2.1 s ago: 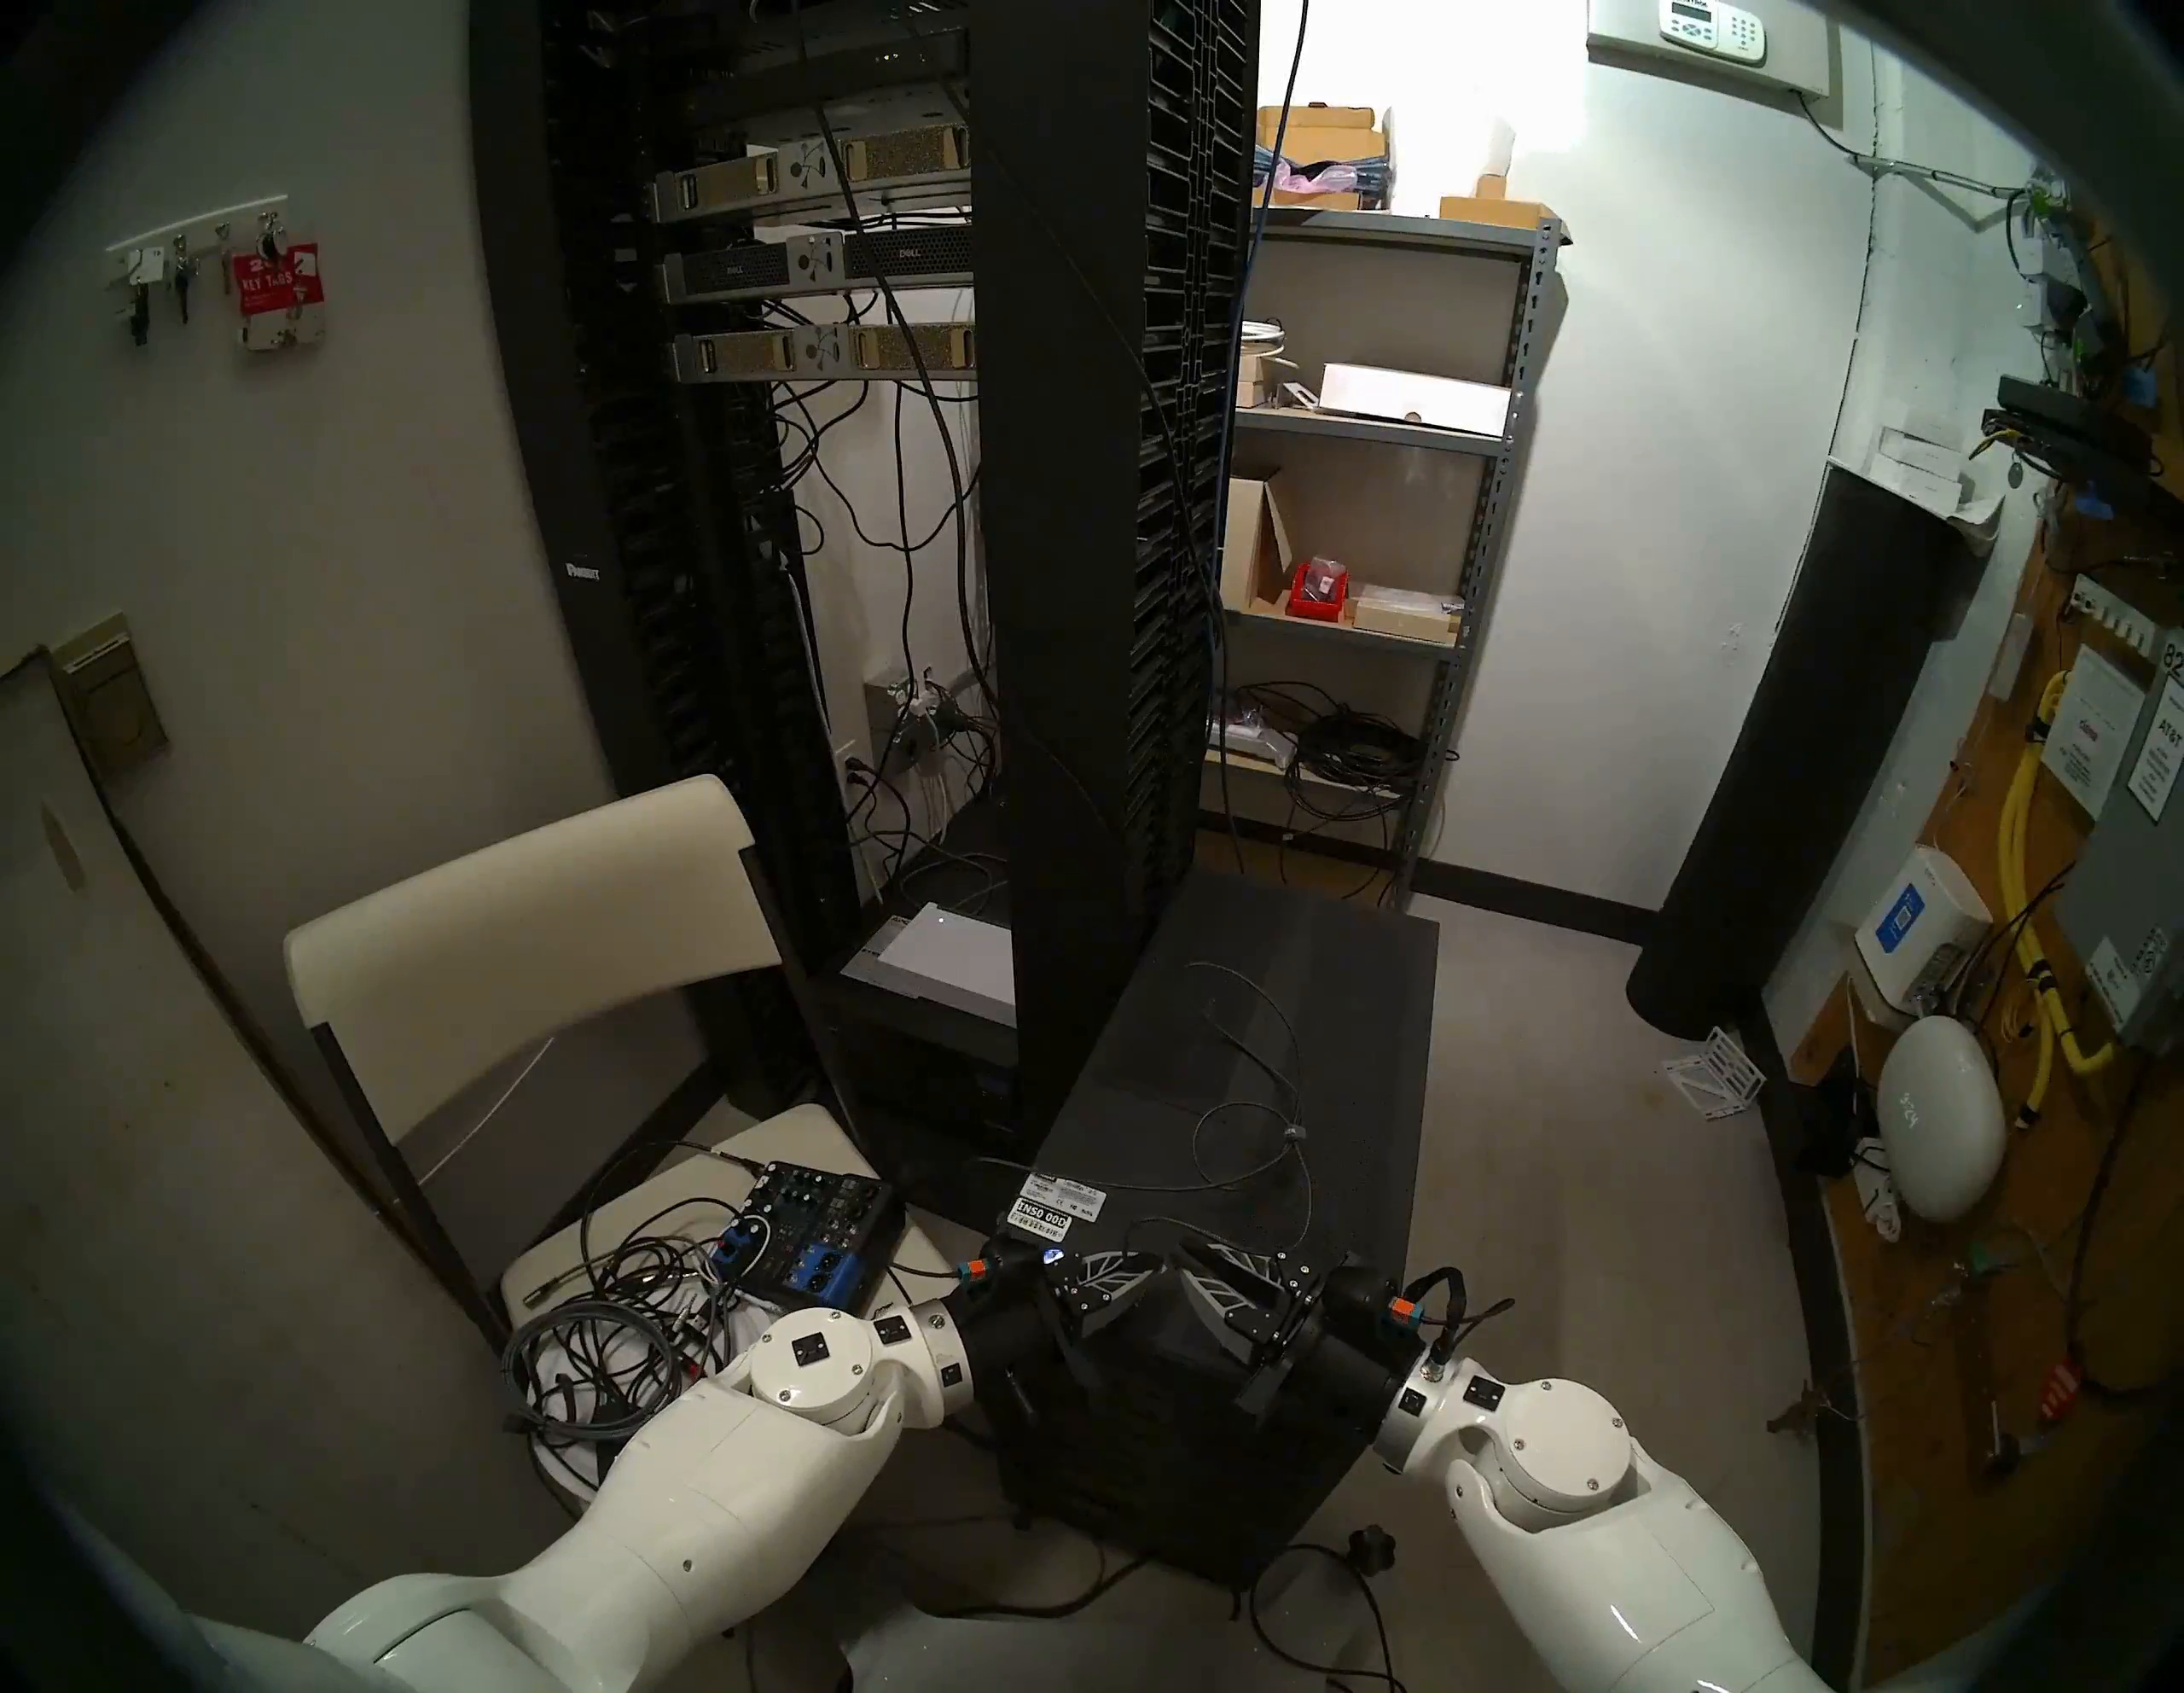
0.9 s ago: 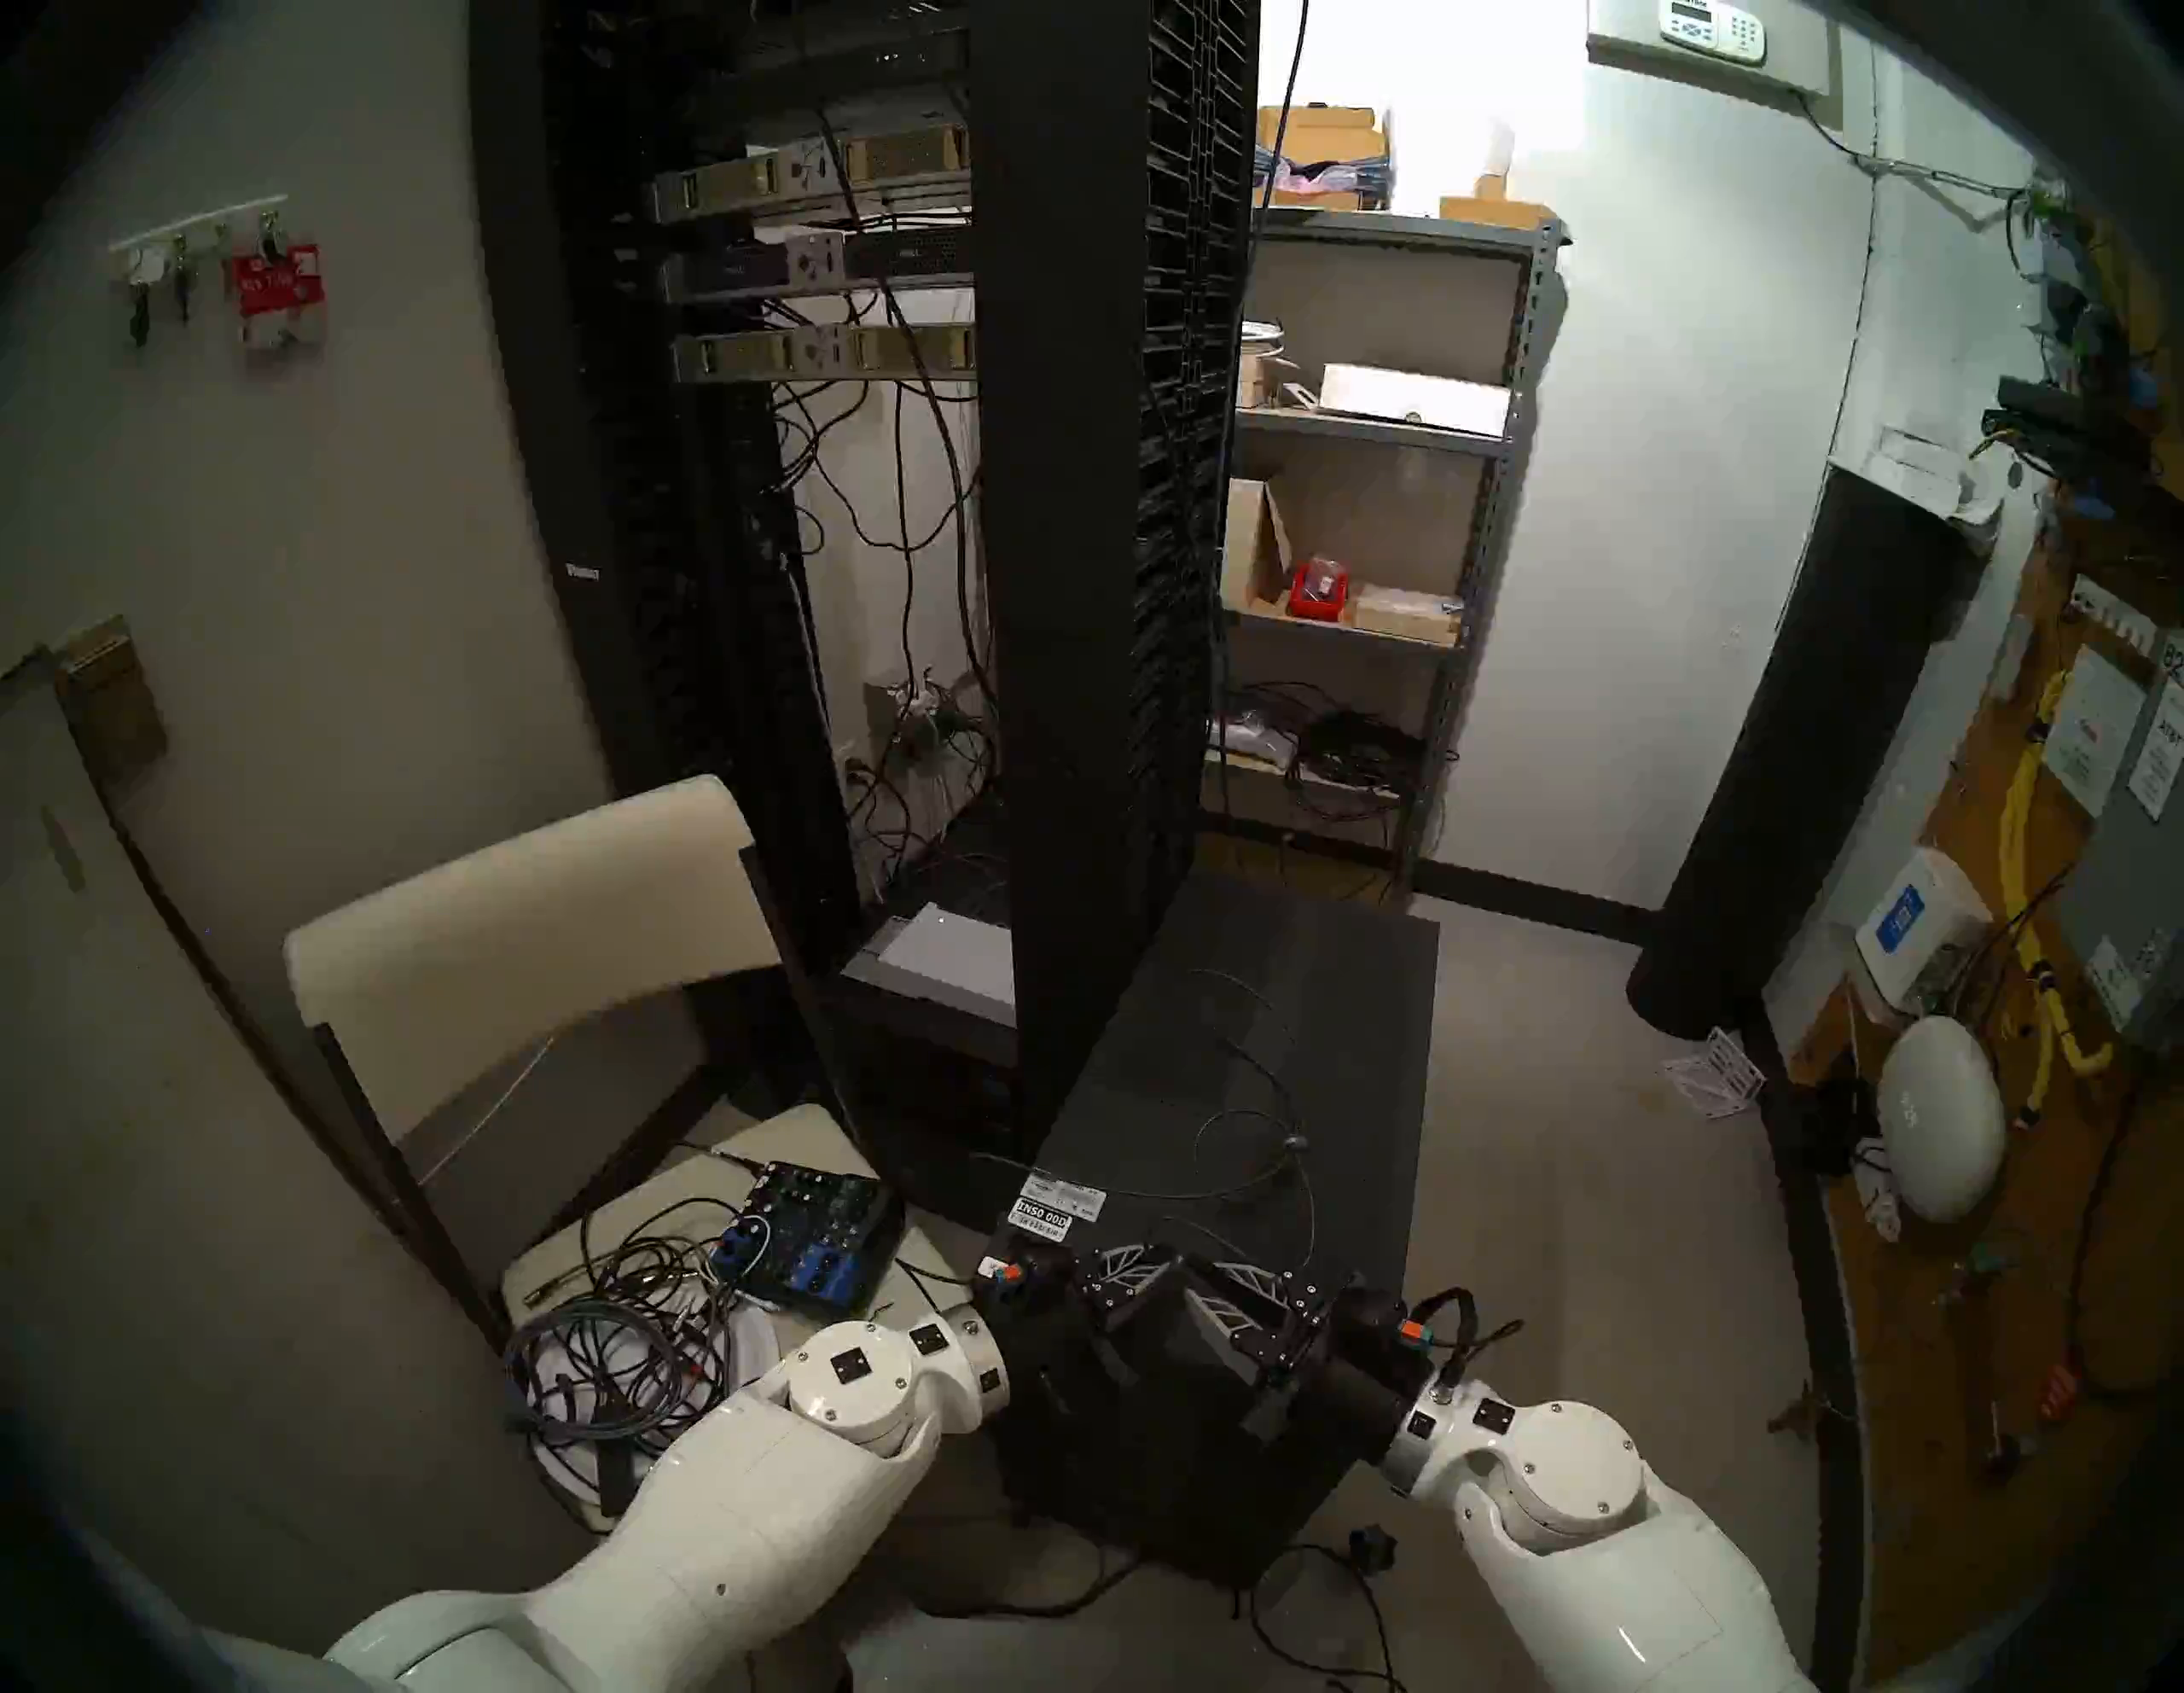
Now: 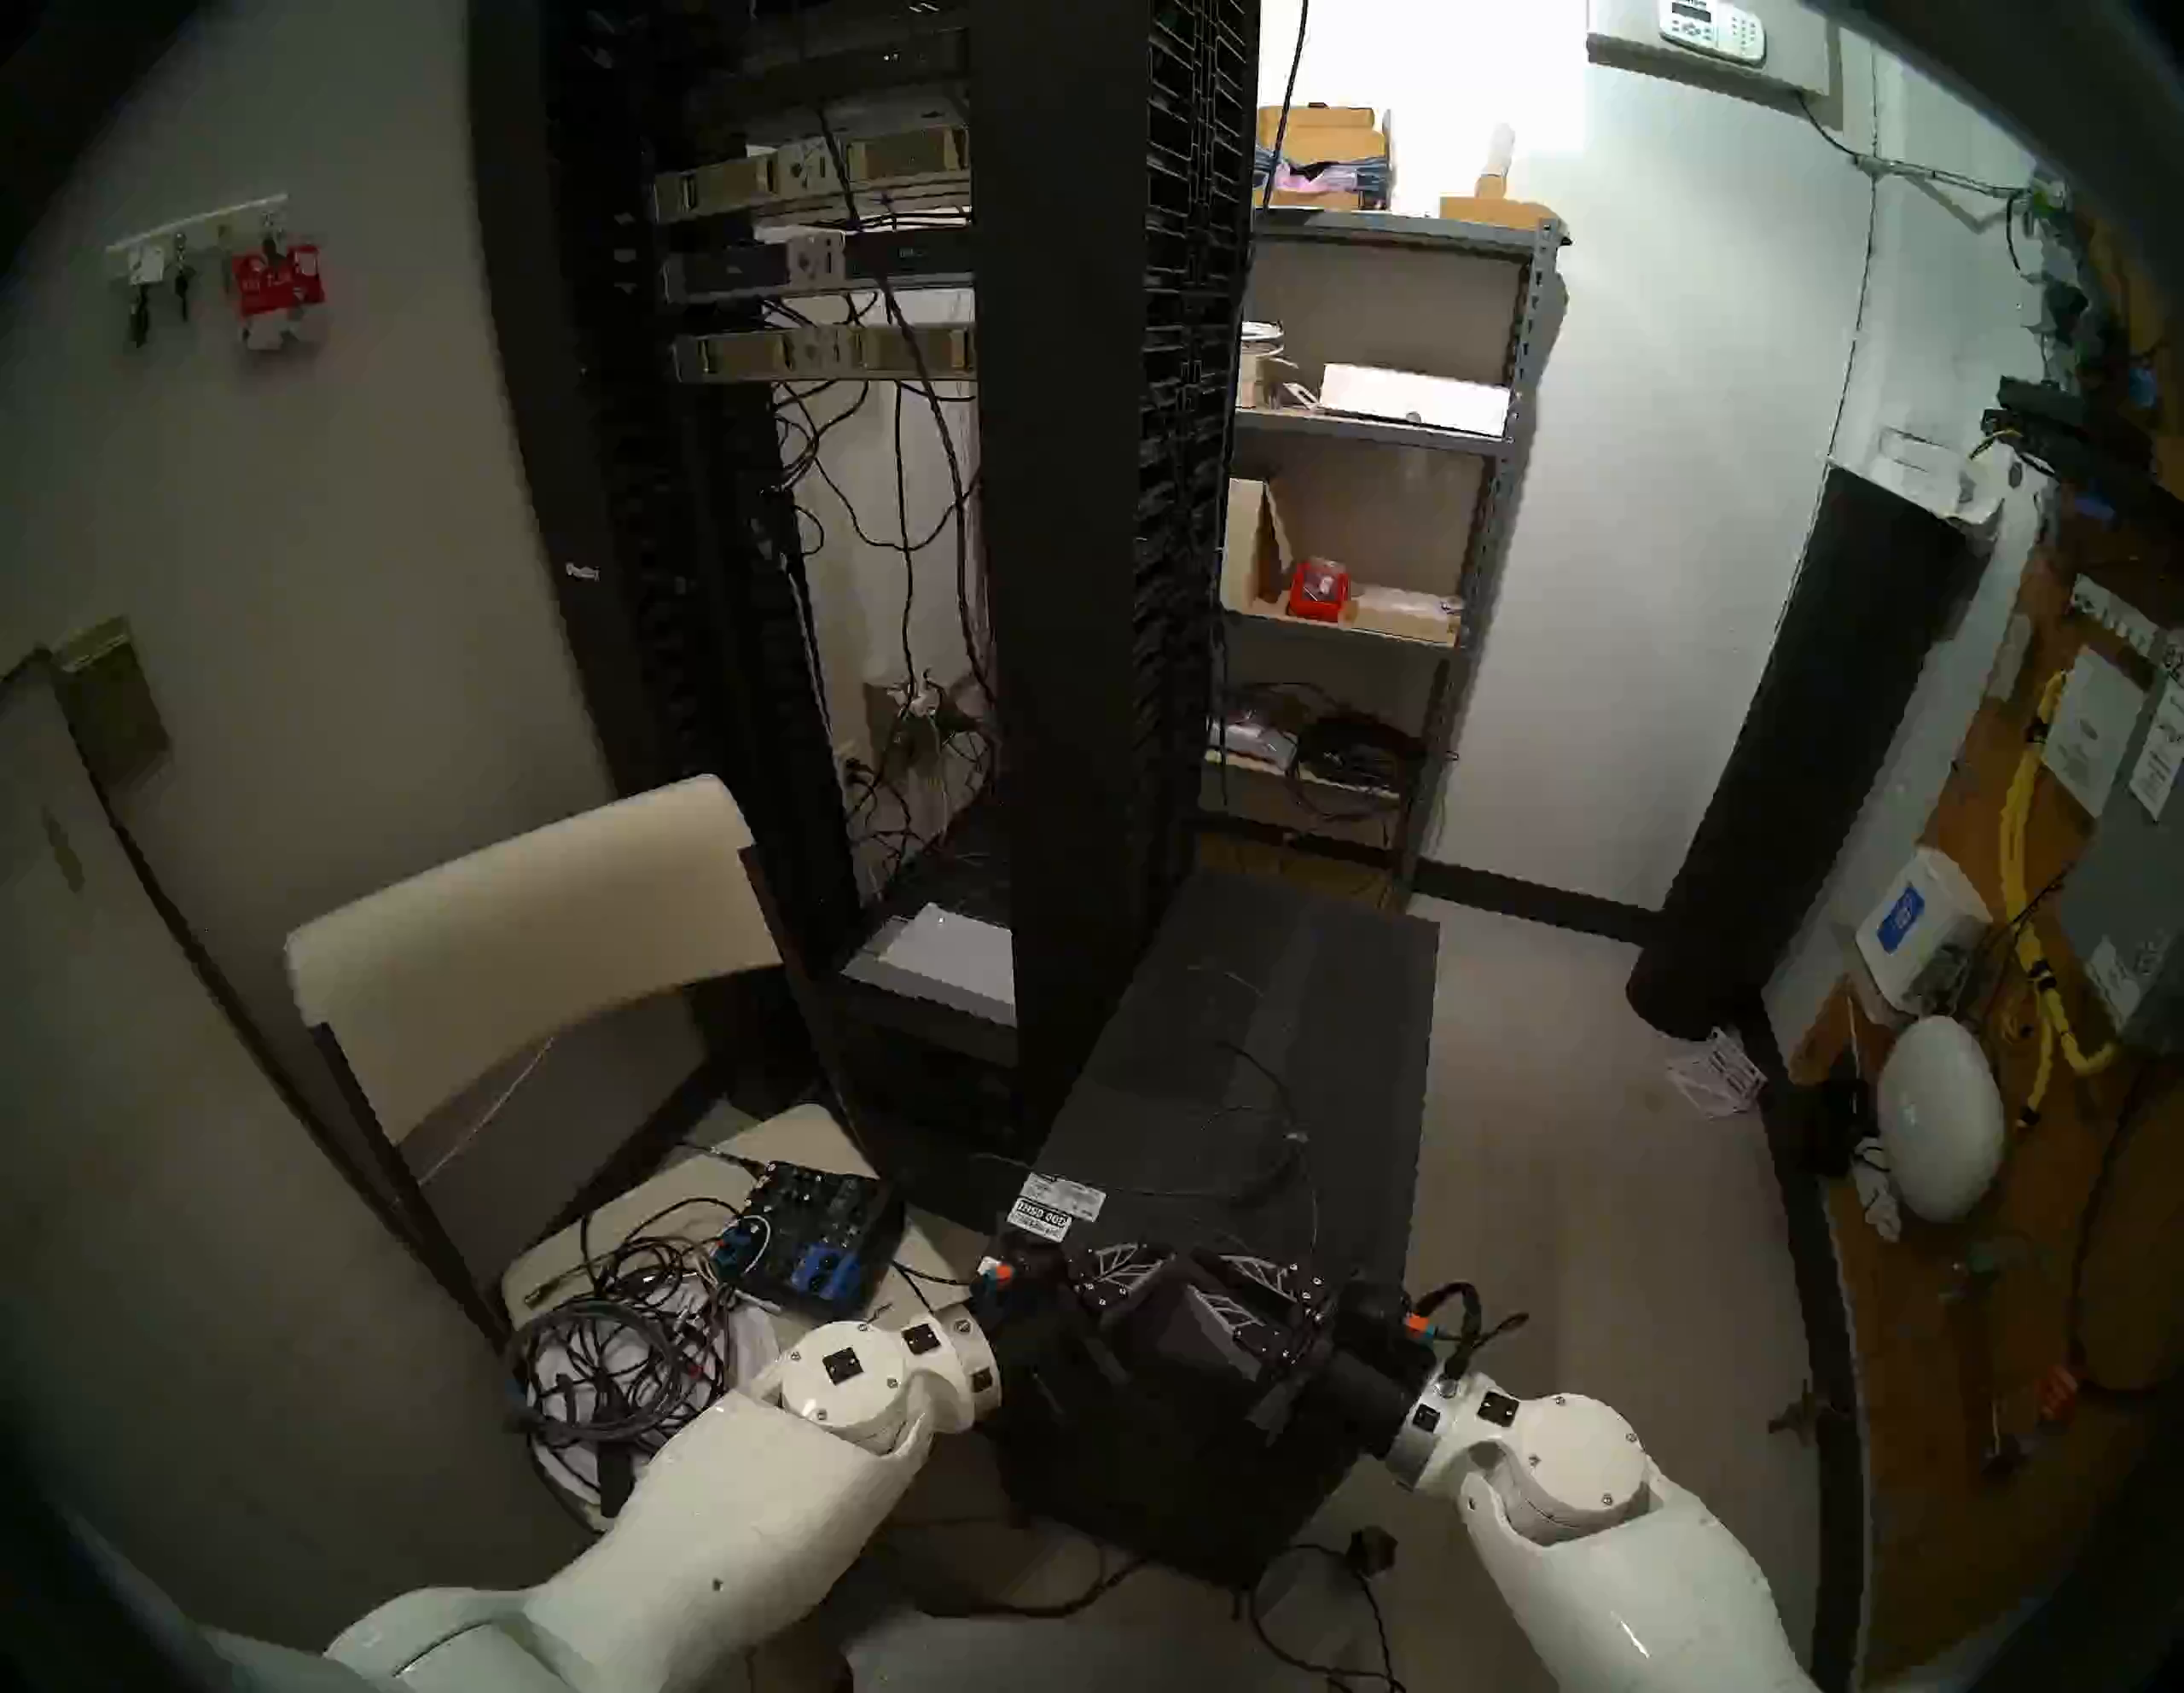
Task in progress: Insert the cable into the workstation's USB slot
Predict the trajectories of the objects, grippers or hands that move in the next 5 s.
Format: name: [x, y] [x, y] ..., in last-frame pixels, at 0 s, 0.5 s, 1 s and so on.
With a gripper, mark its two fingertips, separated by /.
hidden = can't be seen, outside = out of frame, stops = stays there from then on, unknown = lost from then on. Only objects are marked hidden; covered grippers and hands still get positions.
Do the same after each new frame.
robot's left gripper: [1161, 1248]/[1163, 1250] [1162, 1254]/[1164, 1256] [1163, 1252]/[1165, 1255] [1160, 1253]/[1162, 1255] [1140, 1261]/[1150, 1270] [1103, 1234]/[1165, 1290] [1049, 1217]/[1109, 1274] [980, 1191]/[1041, 1240] [968, 1150]/[1033, 1190] [990, 1111]/[1057, 1148] [998, 1100]/[1067, 1137]
robot's right gripper: [1201, 1250]/[1177, 1277] [1205, 1247]/[1181, 1273] [1207, 1246]/[1181, 1274] [1202, 1244]/[1175, 1273] [1200, 1244]/[1173, 1273] [1197, 1246]/[1170, 1277] [1199, 1264]/[1169, 1298] [1201, 1291]/[1162, 1342] [1201, 1325]/[1166, 1376] [1315, 1248]/[1272, 1295] [1458, 1197]/[1407, 1236]

